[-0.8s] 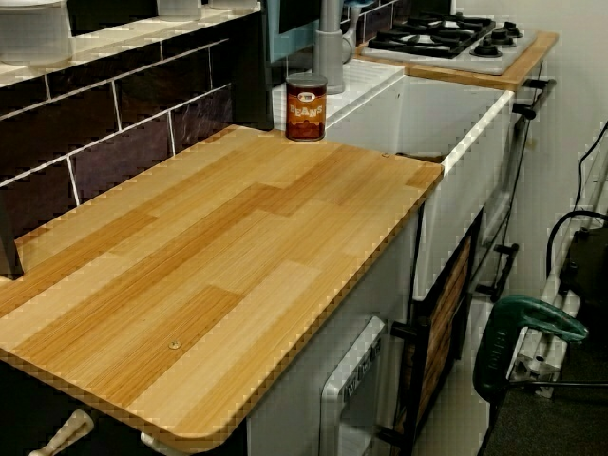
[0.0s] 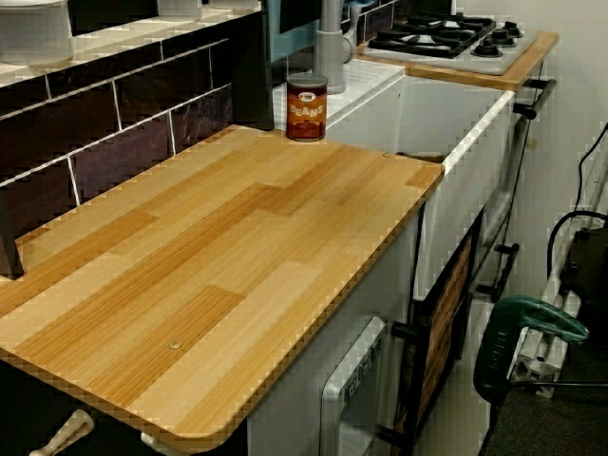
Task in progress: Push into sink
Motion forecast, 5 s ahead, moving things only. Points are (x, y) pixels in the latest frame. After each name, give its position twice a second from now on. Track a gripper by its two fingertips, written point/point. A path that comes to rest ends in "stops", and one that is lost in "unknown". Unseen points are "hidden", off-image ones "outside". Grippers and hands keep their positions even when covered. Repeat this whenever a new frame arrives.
black robot gripper: outside outside (317, 23)/(340, 19) (287, 50)/(311, 45) (257, 76)/(282, 71) (232, 101)/(257, 95) (238, 115)/(260, 109) (260, 127)/(279, 121) (259, 133)/(278, 127) (254, 137)/(273, 131) (248, 142)/(267, 135)

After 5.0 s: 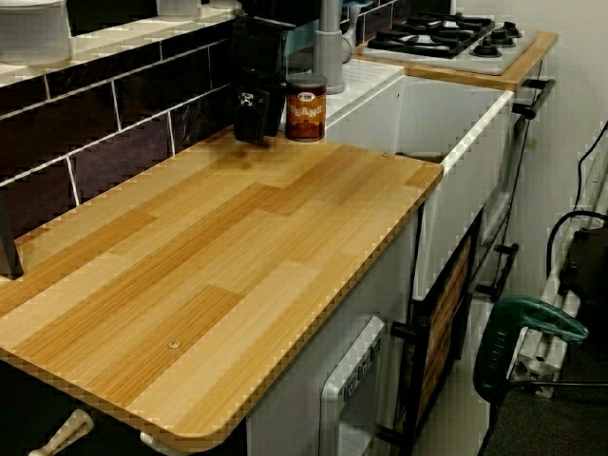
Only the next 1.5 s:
black robot gripper: (248, 142)/(267, 135) (279, 135)/(298, 128) (310, 128)/(329, 122) (341, 122)/(360, 115)

